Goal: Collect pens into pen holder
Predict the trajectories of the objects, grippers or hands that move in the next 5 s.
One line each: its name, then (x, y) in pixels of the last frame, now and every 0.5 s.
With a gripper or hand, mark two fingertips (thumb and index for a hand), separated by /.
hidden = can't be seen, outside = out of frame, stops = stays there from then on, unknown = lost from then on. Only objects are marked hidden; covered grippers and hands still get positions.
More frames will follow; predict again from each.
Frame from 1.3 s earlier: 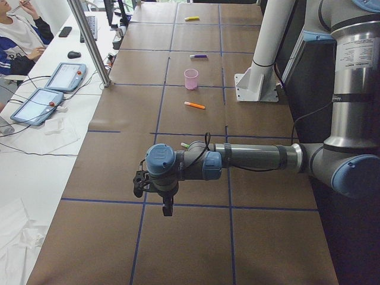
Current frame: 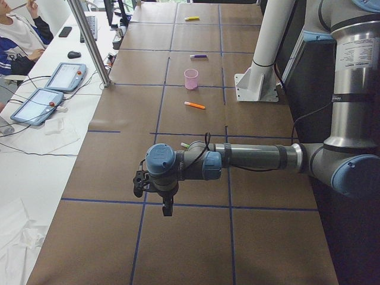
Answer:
human hand on the left: (43, 49)/(45, 50) (43, 49)/(45, 51) (43, 50)/(45, 51) (38, 46)/(41, 46) (22, 32)/(26, 30) (15, 26)/(19, 24) (12, 24)/(17, 23) (10, 22)/(14, 23) (16, 26)/(20, 30) (24, 33)/(28, 38) (24, 33)/(28, 38)
human hand on the right: (27, 5)/(28, 1) (28, 6)/(29, 1) (30, 6)/(30, 1) (29, 8)/(28, 3) (23, 14)/(20, 9) (23, 14)/(19, 10) (25, 10)/(21, 6) (27, 6)/(24, 3) (29, 3)/(28, 1) (32, 1)/(34, 0) (38, 2)/(40, 0)
robot's left gripper: (170, 211)/(171, 189) (169, 209)/(171, 187) (163, 203)/(166, 181) (153, 182)/(160, 163) (154, 153)/(161, 138) (161, 146)/(167, 132) (173, 148)/(177, 135) (178, 148)/(182, 136) (182, 149)/(186, 137) (184, 151)/(188, 141) (185, 152)/(188, 142)

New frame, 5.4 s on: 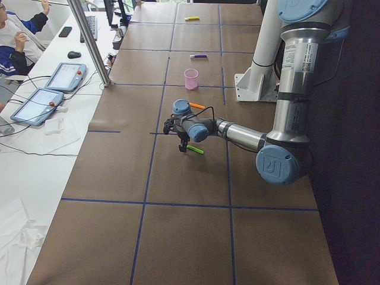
green pen: (192, 148) (193, 147) (194, 146) (191, 138) (188, 116) (183, 87) (179, 66) hidden hidden hidden hidden
human hand on the right: (43, 3)/(44, 0) (43, 4)/(46, 1) (43, 4)/(47, 2) (39, 4)/(41, 0) (40, 4)/(41, 0) (43, 4)/(44, 0) (45, 4)/(47, 1) (46, 5)/(48, 3) (46, 7)/(49, 4) stops
robot's left gripper: (185, 152)/(189, 142) (187, 151)/(190, 142) (188, 148)/(189, 144) (188, 142)/(189, 140) (175, 113)/(176, 111) (168, 74)/(169, 72) (175, 63)/(177, 61) (184, 59)/(185, 57) (184, 59)/(186, 57) (179, 62)/(181, 60) (180, 65)/(181, 63)

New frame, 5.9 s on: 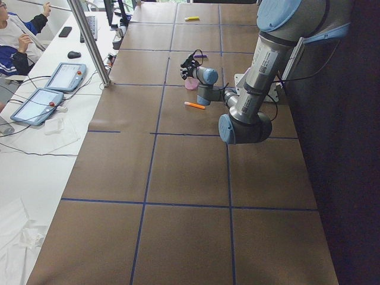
human hand on the right: (46, 7)/(49, 4) (50, 9)/(55, 8) (45, 6)/(47, 2) (44, 4)/(45, 0) (45, 5)/(48, 1) (46, 5)/(50, 3) (49, 8)/(54, 6) (51, 10)/(57, 9) (50, 10)/(56, 9) (49, 10)/(55, 9) (47, 9)/(52, 8)
robot's left gripper: (182, 70)/(185, 66) (179, 69)/(188, 58) (171, 63)/(179, 50) (165, 65)/(172, 53) (160, 71)/(167, 57) stops
robot's right gripper: outside outside (187, 0)/outside (188, 7)/(186, 3) (189, 14)/(187, 9) (189, 17)/(187, 13) (187, 18)/(185, 14) (188, 19)/(185, 14) (188, 19)/(186, 15) stops

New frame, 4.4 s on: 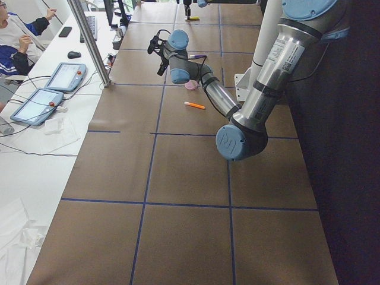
yellow pen: (192, 18) (192, 18) (192, 18) (192, 18) (189, 16) (182, 12) (173, 7) (172, 16) (175, 33) (177, 46) hidden
human hand on the right: (49, 11)/(55, 9) (48, 10)/(53, 8) (46, 8)/(51, 7) (44, 7)/(49, 5) (45, 7)/(50, 7) (47, 8)/(52, 8) (50, 10)/(55, 11) (50, 10)/(55, 10) (48, 9)/(52, 7) stops
robot's left gripper: (160, 73)/(167, 59) (160, 73)/(167, 60) (160, 74)/(167, 60) (160, 74)/(167, 60) (160, 75)/(167, 61) (160, 87)/(167, 74) (167, 100)/(173, 87) (177, 104)/(183, 92) (181, 107)/(186, 96) stops
robot's right gripper: (188, 19)/(186, 15) (188, 19)/(187, 17) (188, 19)/(187, 18) (188, 19)/(187, 18) (186, 18)/(186, 17) (177, 9)/(176, 9) (167, 0)/outside (160, 8)/(160, 8) (165, 27)/(165, 27) (172, 44)/(171, 43) (175, 55)/(174, 54)

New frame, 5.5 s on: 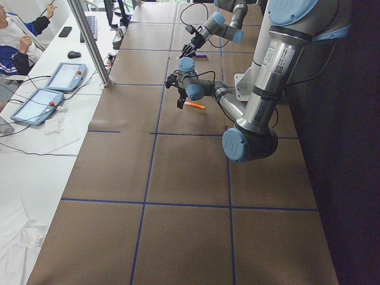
orange pen: (195, 105) (195, 105) (195, 105) (195, 105) (195, 105) (195, 105) (195, 105) (195, 105) (195, 105) (195, 105) (192, 93)
human hand on the right: (49, 7)/(55, 6) (49, 7)/(55, 5) (48, 7)/(54, 5) (47, 7)/(52, 5) (46, 8)/(49, 5) (47, 7)/(50, 5) (46, 6)/(51, 4) (41, 3)/(44, 1) (45, 5)/(49, 3) (55, 10)/(62, 9) (57, 13)/(63, 12)
robot's left gripper: (181, 109)/(187, 98) (181, 109)/(187, 98) (181, 109)/(187, 98) (181, 108)/(187, 97) (184, 105)/(189, 94) (187, 104)/(192, 94) (188, 107)/(193, 97) (189, 108)/(194, 98) (190, 109)/(194, 100) (191, 107)/(193, 104) (191, 105)/(191, 103)
robot's right gripper: (180, 62)/(179, 61) (182, 65)/(181, 63) (183, 67)/(180, 63) (187, 65)/(180, 58) (183, 58)/(177, 52) (182, 46)/(178, 39) (182, 40)/(180, 33) stops

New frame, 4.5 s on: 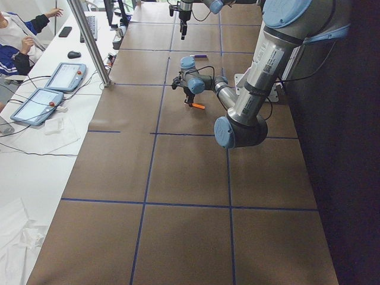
orange pen: (195, 105) (192, 93) (189, 80) (188, 72) (188, 73) (189, 75) (189, 75) hidden hidden hidden hidden
human hand on the right: (56, 10)/(62, 9) (57, 13)/(63, 13) (58, 16)/(63, 16) (58, 18)/(63, 17) (57, 16)/(62, 16) (57, 15)/(61, 14) (55, 12)/(59, 11) (54, 11)/(58, 10) (53, 13)/(59, 12) (51, 12)/(57, 12) (50, 11)/(55, 10)
robot's left gripper: (191, 107)/(192, 104) (190, 105)/(191, 103) (183, 86)/(184, 84) (183, 64)/(185, 62) (179, 65)/(181, 63) (187, 62)/(189, 60) (189, 61)/(191, 59) (183, 62)/(185, 60) (182, 66)/(183, 64) (184, 69)/(186, 67) (182, 71)/(189, 62)

